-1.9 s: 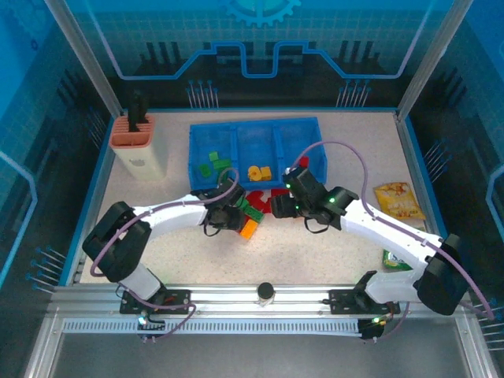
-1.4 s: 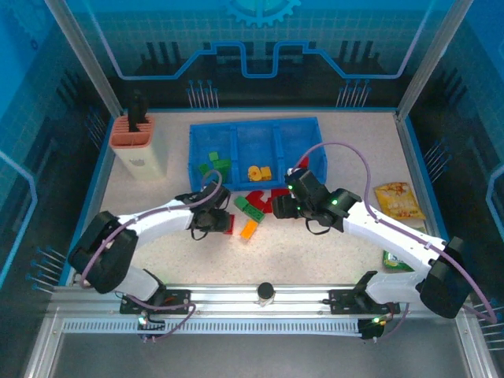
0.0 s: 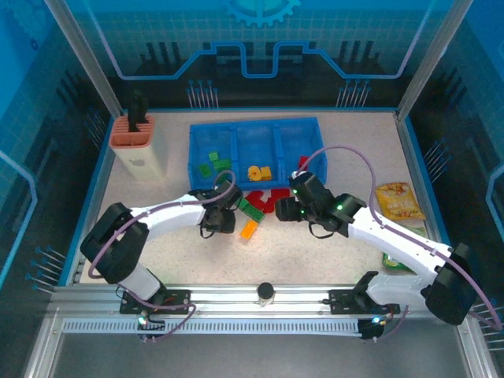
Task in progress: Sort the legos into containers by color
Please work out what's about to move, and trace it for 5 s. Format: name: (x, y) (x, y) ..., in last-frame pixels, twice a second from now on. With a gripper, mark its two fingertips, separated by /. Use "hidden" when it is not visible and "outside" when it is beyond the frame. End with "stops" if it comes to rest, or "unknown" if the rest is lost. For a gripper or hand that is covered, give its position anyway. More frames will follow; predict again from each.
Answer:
long red lego brick: hidden hidden (211, 169) (211, 172) (212, 177) (210, 177) (210, 178) (211, 163) (274, 122) (289, 159) (291, 171)
robot's left gripper: (219, 226)/(228, 227) (203, 165)/(212, 164) (204, 164)/(215, 162) (200, 161)/(215, 159) (206, 172)/(220, 171) (206, 178)/(218, 177) (207, 182)/(216, 181) (208, 166)/(214, 166) (270, 131)/(276, 131) (288, 144)/(312, 147) (247, 154)/(267, 158)
robot's right gripper: (281, 207)/(299, 204) (283, 216)/(301, 214) (285, 220)/(303, 218) (281, 225)/(299, 222) (280, 223)/(297, 220) (278, 225)/(296, 222) (276, 224)/(294, 221) (277, 224)/(294, 221) (345, 197)/(364, 203) (335, 208)/(353, 212) (296, 222)/(312, 219)

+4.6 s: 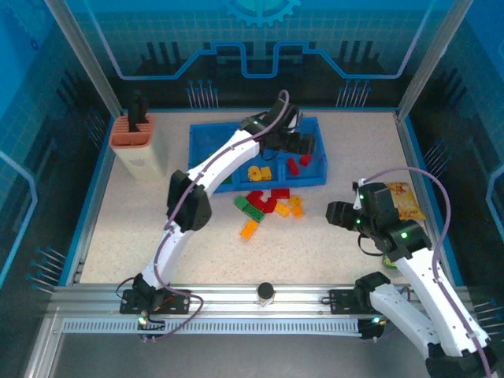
long orange lego brick: (249, 229) (249, 229) hidden hidden hidden (254, 160) (251, 155) stops
small orange lego brick: (297, 212) hidden hidden hidden hidden hidden hidden (297, 212) hidden hidden (254, 164)
robot's left gripper: (285, 144)/(309, 147) (238, 181)/(257, 185) (234, 225)/(255, 232) (243, 220)/(250, 223) (247, 132)/(255, 132) (240, 134)/(265, 137) (213, 163)/(237, 166) (191, 200)/(214, 202) (190, 206)/(212, 207) (193, 232)/(214, 233) (215, 221)/(238, 228)
robot's right gripper: (331, 209)/(350, 213) (287, 221)/(303, 217) (283, 207)/(300, 206) (308, 209)/(325, 210) (297, 212)/(315, 212) (297, 216)/(316, 216) (290, 208)/(307, 207) (292, 211)/(306, 211) (290, 205)/(298, 204) (251, 149)/(258, 147) (253, 151)/(275, 146)

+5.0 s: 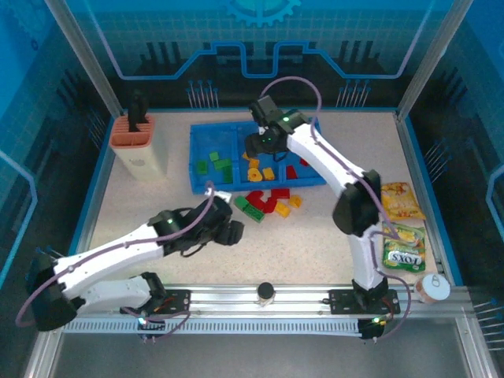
red lego brick: (269, 206) hidden hidden hidden hidden hidden hidden hidden (302, 165) stops
robot's left gripper: (215, 221)/(237, 228) (266, 204)/(283, 214) (266, 203)/(274, 209) (267, 197)/(273, 200) (292, 140)/(298, 142) (276, 141)/(302, 149) (228, 190)/(252, 196) (203, 208)/(226, 210) (198, 211)/(221, 213) stops
robot's right gripper: (253, 151)/(275, 147) (311, 176)/(335, 178) (316, 197)/(338, 200) (320, 196)/(342, 199) (327, 198)/(349, 202) (322, 206)/(345, 209) (282, 212)/(302, 204) (270, 210)/(287, 200) (267, 214)/(282, 203) (268, 214)/(283, 203) (272, 211)/(277, 207)

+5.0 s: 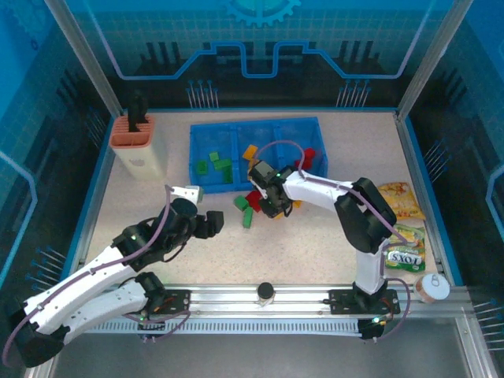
long yellow lego brick: (275, 211) hidden (265, 169) stops
long green lego brick: (247, 217) (247, 217) (247, 217) (247, 217) hidden hidden hidden hidden hidden (223, 162) (223, 162)
robot's left gripper: (197, 212)/(219, 214) (200, 221)/(222, 224) (214, 227)/(236, 230) (242, 217)/(257, 221) (228, 181)/(232, 182) (211, 165)/(216, 165) (205, 159)/(226, 160) (223, 203)/(243, 208) (229, 207)/(247, 213) (238, 202)/(245, 205) (217, 179)/(227, 181)
robot's right gripper: (272, 211)/(277, 208) (254, 147)/(259, 145) (251, 148)/(271, 140) (282, 174)/(303, 168) (294, 183)/(315, 180) (289, 192)/(309, 188) (297, 199)/(317, 195) (298, 206)/(318, 203) (304, 212)/(324, 210) (305, 215)/(325, 213) (300, 216)/(320, 214)

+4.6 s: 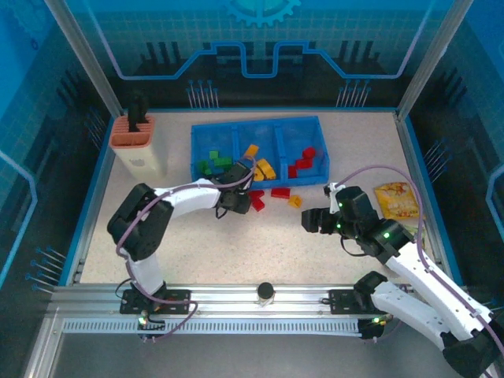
small yellow lego brick: (295, 201) (295, 201) (295, 201) (295, 201) hidden (295, 203) hidden (264, 171) stops
robot's left gripper: (236, 203)/(244, 205) (209, 173)/(220, 173) (208, 168)/(227, 168) (202, 175)/(223, 176) (199, 210)/(219, 212) (198, 210)/(219, 212) (199, 211)/(219, 212) (209, 224)/(230, 227) (226, 219)/(246, 225) (232, 202)/(251, 208) (222, 191)/(241, 194)
robot's right gripper: (305, 215)/(325, 213) (299, 216)/(319, 214) (300, 220)/(322, 217) (293, 220)/(315, 218) (287, 205)/(304, 203) (288, 202)/(298, 202) (275, 186)/(284, 184) (252, 163)/(270, 159) (269, 172)/(290, 167) (291, 212)/(312, 209) (294, 215)/(314, 214)

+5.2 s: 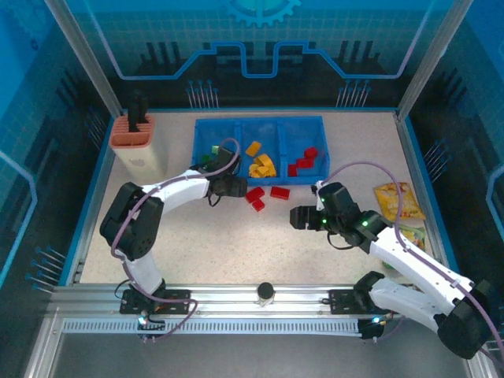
curved red lego brick: (254, 195) hidden hidden hidden (256, 174) (292, 147) (300, 153) (296, 160) stops
small red lego brick: (257, 205) (257, 205) (257, 205) (262, 220) (268, 236) (268, 236) (268, 236) hidden hidden (283, 202) (301, 165)
robot's left gripper: (221, 186)/(241, 189) (238, 191)/(257, 196) (244, 192)/(261, 197) (249, 199)/(256, 202) (247, 182)/(254, 184) (285, 150)/(294, 152) (293, 150)/(313, 155) (251, 180)/(272, 186) (216, 218)/(236, 222) (210, 221)/(232, 223) (218, 227)/(239, 232)
robot's right gripper: (294, 215)/(314, 214) (292, 217)/(313, 217) (294, 221)/(314, 220) (294, 221)/(314, 220) (291, 221)/(312, 221) (311, 219)/(333, 221) (311, 225)/(333, 227) (290, 228)/(312, 225) (262, 238)/(278, 233) (265, 191)/(270, 190) (289, 154)/(300, 154)

